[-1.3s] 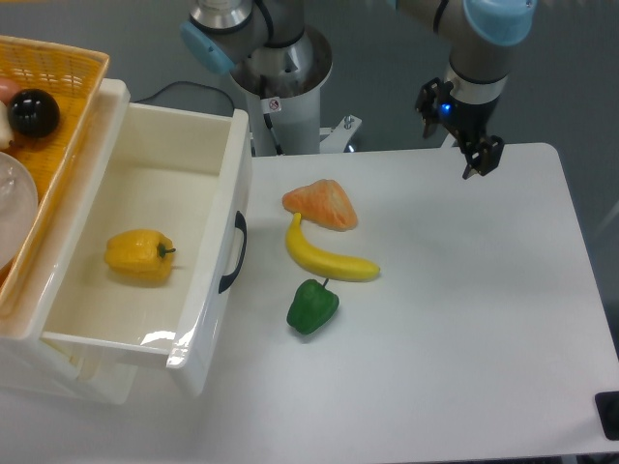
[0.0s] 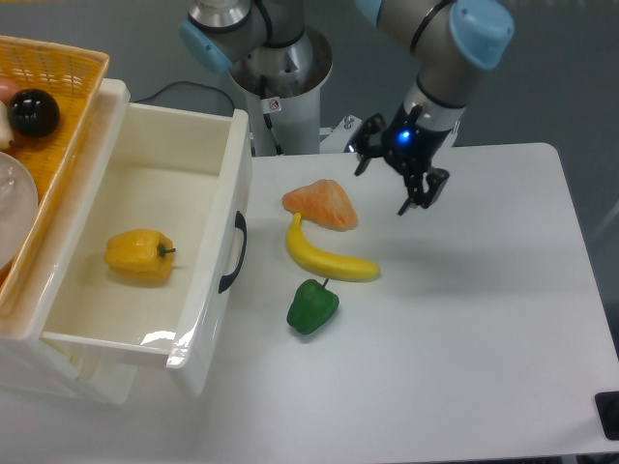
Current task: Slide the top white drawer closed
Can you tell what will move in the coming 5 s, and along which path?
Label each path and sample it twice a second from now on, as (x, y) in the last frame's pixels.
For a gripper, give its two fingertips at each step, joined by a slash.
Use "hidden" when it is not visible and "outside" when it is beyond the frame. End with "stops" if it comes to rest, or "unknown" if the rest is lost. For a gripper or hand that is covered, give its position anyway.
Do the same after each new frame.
white drawer with black handle: (151, 242) (151, 242) (151, 242) (151, 242) (151, 242) (148, 242) (142, 241) (132, 240) (115, 238) (104, 236) (94, 235)
yellow bell pepper: (139, 255) (139, 255) (139, 255) (139, 255) (139, 255) (136, 255) (130, 255) (121, 253) (105, 251) (94, 249) (84, 248)
gripper: (400, 211)/(358, 175) (360, 222)/(334, 197) (301, 237)/(287, 226) (271, 242)/(262, 236) (253, 248)/(245, 242) (248, 247)/(240, 241) (239, 247)/(230, 241) (231, 246)/(222, 239) (216, 241)/(207, 235) (206, 238)/(197, 232) (194, 236)/(185, 229)

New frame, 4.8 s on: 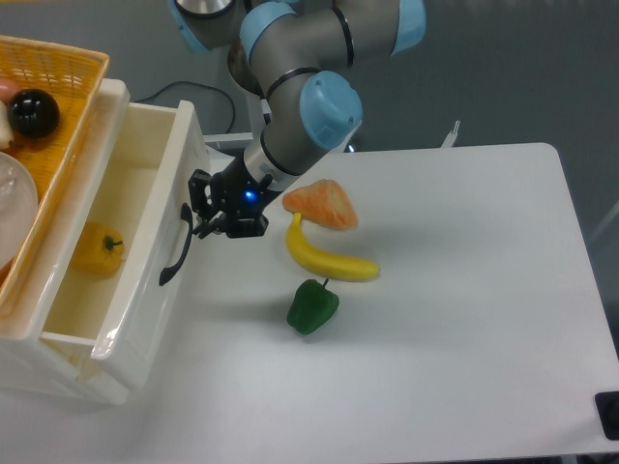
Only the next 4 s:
white drawer with black handle: (100, 236) (87, 234) (72, 232) (58, 230) (50, 230) stops
yellow bell pepper: (89, 248) (77, 246) (63, 245) hidden hidden hidden hidden hidden hidden
gripper: (200, 237)/(191, 231) (187, 235)/(178, 228) (171, 232)/(162, 225) (156, 228)/(146, 221) (144, 226)/(135, 219) (144, 228)/(134, 220) (189, 251)/(171, 239) (310, 265)/(277, 248) (436, 248)/(388, 221)

